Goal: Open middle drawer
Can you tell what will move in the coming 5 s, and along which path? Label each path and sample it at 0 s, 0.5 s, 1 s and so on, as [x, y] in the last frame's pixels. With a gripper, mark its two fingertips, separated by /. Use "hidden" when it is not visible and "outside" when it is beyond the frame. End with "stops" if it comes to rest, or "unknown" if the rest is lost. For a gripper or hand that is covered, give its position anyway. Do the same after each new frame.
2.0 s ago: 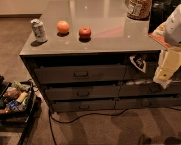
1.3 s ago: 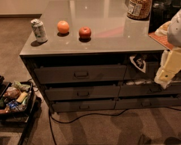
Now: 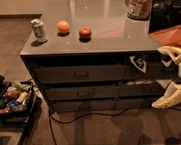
robot gripper: [159, 49]/[153, 105] [156, 51]/[151, 107] [143, 60]/[142, 115] [133, 66]/[134, 116] [123, 72]/[125, 117] [117, 79]/[118, 121] [110, 85]/[111, 125] [106, 87]/[106, 125] [106, 87]/[105, 123] [107, 86]/[104, 122] [105, 86]/[104, 119]

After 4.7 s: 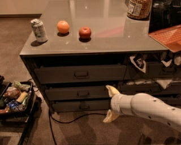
robot gripper: [107, 86]/[104, 121] [104, 86]/[104, 118] [103, 87]/[104, 117] [103, 88]/[103, 117] [100, 87]/[100, 114] [97, 86]/[98, 111] [96, 85]/[98, 110] [95, 85]/[96, 110] [96, 85]/[97, 109] [97, 84]/[98, 108] [98, 83]/[98, 107]

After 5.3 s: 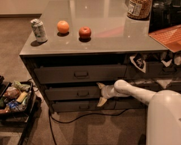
robot gripper: [97, 83]/[98, 106] [96, 85]/[96, 102] [96, 85]/[96, 101] [96, 86]/[95, 95] [95, 86]/[95, 93] [95, 86]/[95, 93] [95, 86]/[95, 93] [95, 87]/[95, 94] [95, 88]/[95, 94] [95, 89]/[95, 95] [95, 91]/[95, 96]

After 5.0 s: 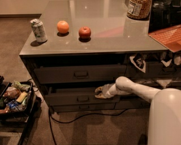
robot gripper: [95, 91]/[95, 96] [95, 95]/[95, 99] [95, 98]/[95, 99] [92, 104]/[93, 109] [92, 101]/[94, 118] [92, 98]/[96, 121] [92, 96]/[97, 120] [93, 93]/[99, 118] [91, 92]/[100, 118] stops

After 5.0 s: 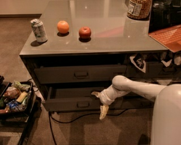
robot gripper: [92, 93]/[101, 119] [92, 94]/[101, 119] [95, 92]/[102, 117] [98, 90]/[104, 115] [99, 91]/[105, 116] [99, 93]/[105, 117] [99, 94]/[105, 118] [99, 95]/[103, 116] [99, 96]/[103, 116] [99, 97]/[103, 115] [99, 98]/[103, 116]

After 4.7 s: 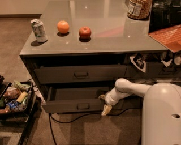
grey drawer with metal handle: [82, 101] [82, 101] [82, 105] [82, 109] [82, 113] stops
robot gripper: [99, 97]/[102, 115] [99, 99]/[103, 117] [98, 104]/[103, 121] [98, 110]/[103, 127] [97, 117]/[103, 132] [97, 114]/[105, 134] [97, 113]/[106, 134] [97, 111]/[107, 134] [98, 108]/[108, 133] [99, 105]/[109, 132] [100, 102]/[110, 131]

